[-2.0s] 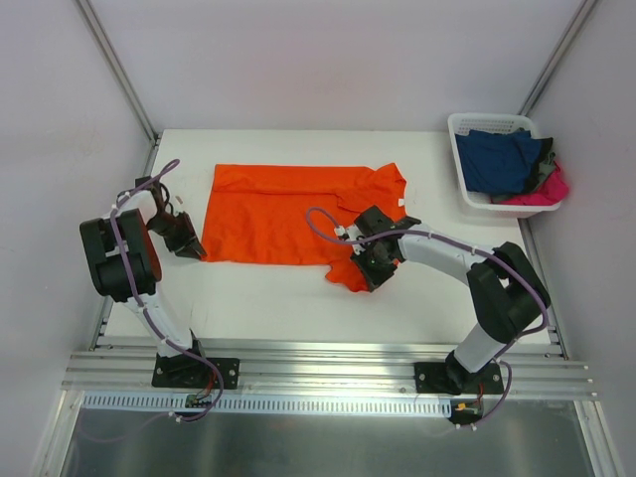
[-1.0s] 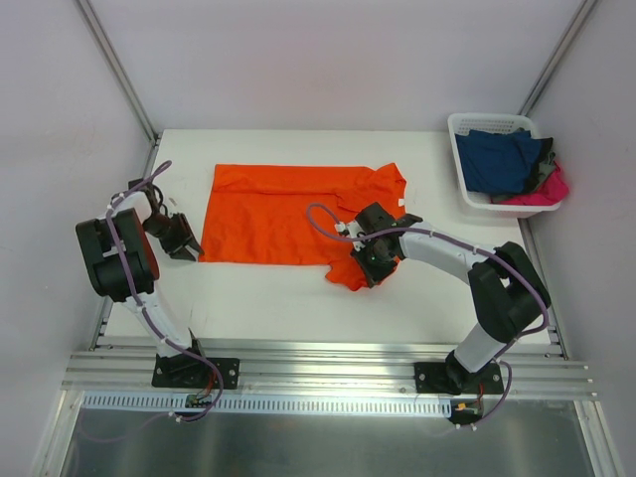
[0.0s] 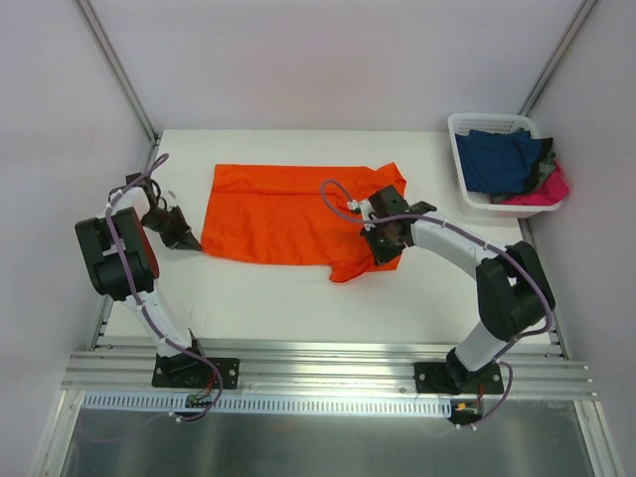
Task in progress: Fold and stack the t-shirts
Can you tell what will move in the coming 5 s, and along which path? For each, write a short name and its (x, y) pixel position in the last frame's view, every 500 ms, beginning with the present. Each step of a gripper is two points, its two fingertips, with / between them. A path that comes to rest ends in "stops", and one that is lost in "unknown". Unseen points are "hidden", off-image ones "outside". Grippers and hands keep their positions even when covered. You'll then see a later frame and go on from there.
orange t-shirt: (306, 217) (306, 213) (306, 208) (306, 203) (306, 200) (306, 199) (306, 199) (306, 199) (307, 199) (312, 200) (314, 212)
robot's left gripper: (200, 248)/(201, 247) (198, 234)/(199, 233) (203, 213)/(203, 213) (204, 194)/(205, 194) (211, 192)/(212, 191) (201, 195)/(222, 184) (203, 202)/(227, 188) (209, 205)/(233, 191) (216, 194)/(241, 184) (232, 206)/(256, 198) (234, 251)/(261, 242)
robot's right gripper: (377, 264)/(377, 264) (385, 244)/(385, 244) (387, 219)/(387, 219) (387, 211)/(387, 211) (385, 181)/(385, 181) (382, 194)/(387, 191) (378, 195)/(400, 184) (360, 218)/(380, 211) (353, 208)/(373, 205) (352, 208)/(372, 209) (357, 192)/(376, 195)

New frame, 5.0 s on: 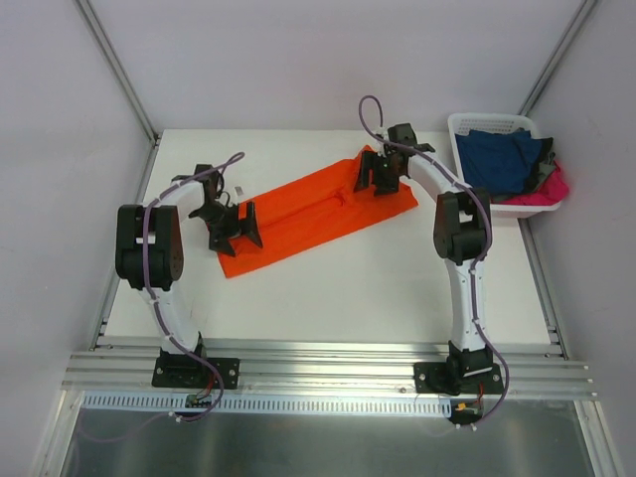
orange t-shirt: (314, 213) (308, 216) (308, 216) (303, 223) (301, 233) (306, 236) (310, 238) (311, 238) (312, 238) (314, 233) (322, 223)
robot's left gripper: (235, 254)/(262, 246) (237, 262)/(266, 259) (246, 221)/(273, 219) (240, 231)/(267, 227) (248, 261)/(276, 259) (271, 272)/(298, 274) (281, 267)/(308, 275) (256, 268)/(286, 277) (244, 277)/(274, 284) (240, 285)/(271, 291) (239, 289)/(270, 296)
robot's right gripper: (356, 191)/(375, 194) (350, 182)/(369, 185) (353, 174)/(373, 176) (352, 190)/(371, 192) (344, 183)/(363, 187) (332, 176)/(350, 179) (337, 176)/(355, 180) (346, 166)/(365, 169) (335, 181)/(354, 185) (334, 181)/(352, 186) (344, 166)/(361, 171)

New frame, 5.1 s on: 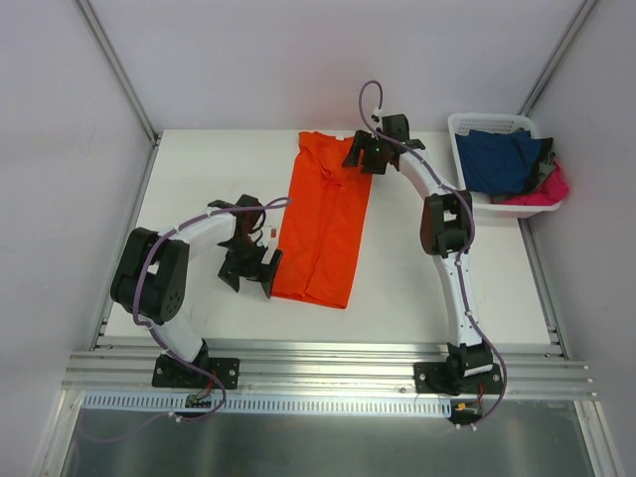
robot's left gripper: (239, 289)/(270, 296) (246, 271)/(276, 275) (257, 273)/(283, 273) (262, 286)/(285, 282) (264, 291)/(285, 287) (266, 293)/(285, 288) (267, 293)/(286, 288) (267, 293)/(286, 288) (270, 293)/(283, 289) (273, 291)/(281, 289) (276, 292)/(277, 291)
robot's right gripper: (343, 166)/(361, 171) (348, 171)/(368, 176) (358, 287)/(376, 293) (341, 280)/(354, 285) (341, 292)/(354, 296) (332, 298)/(345, 302) (335, 302)/(347, 306) (338, 298)/(350, 303) (336, 295)/(346, 299) (341, 302)/(349, 304) (344, 304)/(344, 304)

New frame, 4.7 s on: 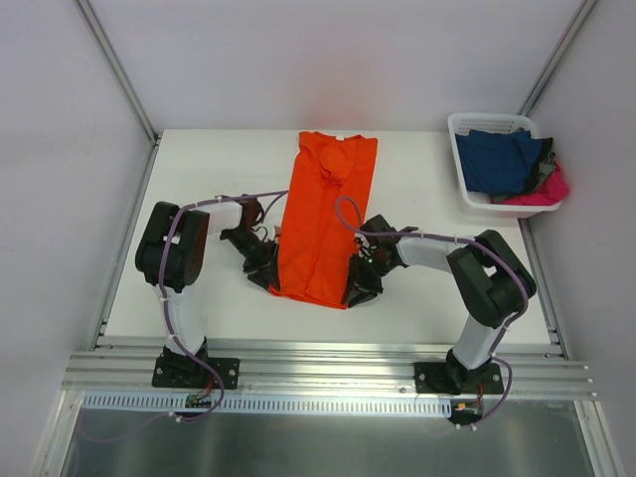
orange t-shirt: (325, 220) (325, 220) (326, 219) (330, 215) (332, 206) (334, 196) (334, 192) stops
robot's left gripper: (274, 291)/(280, 289) (276, 292)/(277, 292) (276, 287)/(277, 287) (286, 276)/(287, 275) (289, 266)/(290, 266) (296, 245)/(297, 245) (300, 230)/(301, 230) (305, 215)/(306, 216) (301, 211)/(302, 211) (297, 204)/(297, 204) (297, 199)/(298, 199)
robot's right gripper: (342, 303)/(347, 305) (344, 304)/(344, 304) (348, 295)/(348, 295) (355, 283)/(355, 283) (363, 262)/(363, 262) (372, 247)/(372, 247) (370, 214)/(370, 214) (367, 211)/(367, 211) (364, 200)/(364, 200) (364, 193)/(364, 193) (364, 193)/(364, 193)

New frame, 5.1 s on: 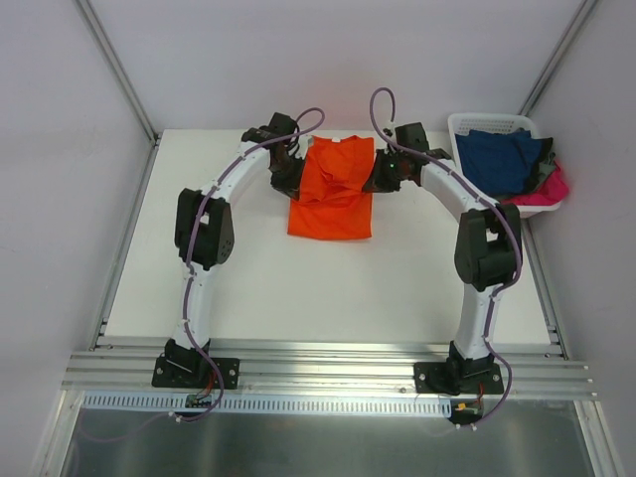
robot's left gripper: (297, 198)/(298, 199) (298, 194)/(299, 195) (298, 192)/(299, 193) (296, 195)/(300, 196) (280, 184)/(308, 192) (277, 183)/(308, 189) (285, 201)/(312, 206) (284, 207)/(311, 211) (290, 199)/(315, 203) (295, 197)/(319, 200) (300, 181)/(324, 185)
robot's right gripper: (364, 190)/(364, 190) (364, 189)/(364, 189) (365, 189)/(365, 189) (364, 189)/(364, 189) (357, 185)/(379, 188) (347, 180)/(368, 183) (338, 191)/(358, 194) (337, 177)/(356, 180) (344, 175)/(363, 179) (344, 180)/(363, 183) (329, 218)/(350, 220)

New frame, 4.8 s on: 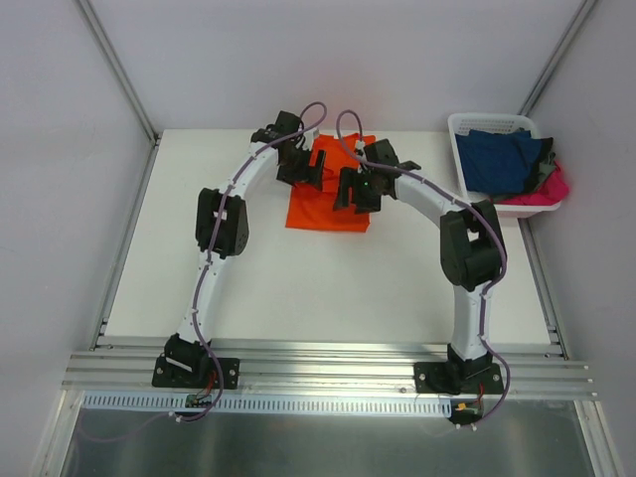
robot's left gripper: (298, 186)/(322, 189) (301, 166)/(324, 170) (295, 166)/(318, 167) (295, 176)/(316, 175) (306, 184)/(327, 184) (316, 172)/(336, 173) (315, 173)/(337, 173) (271, 149)/(304, 153) (262, 209)/(290, 213) (277, 192)/(301, 194) (287, 203)/(308, 205)
robot's right gripper: (334, 209)/(354, 212) (327, 219)/(348, 220) (322, 219)/(343, 219) (323, 216)/(343, 217) (329, 219)/(350, 220) (334, 224)/(354, 224) (336, 224)/(356, 224) (372, 192)/(394, 196) (369, 203)/(386, 212) (359, 199)/(376, 208) (357, 192)/(374, 201)

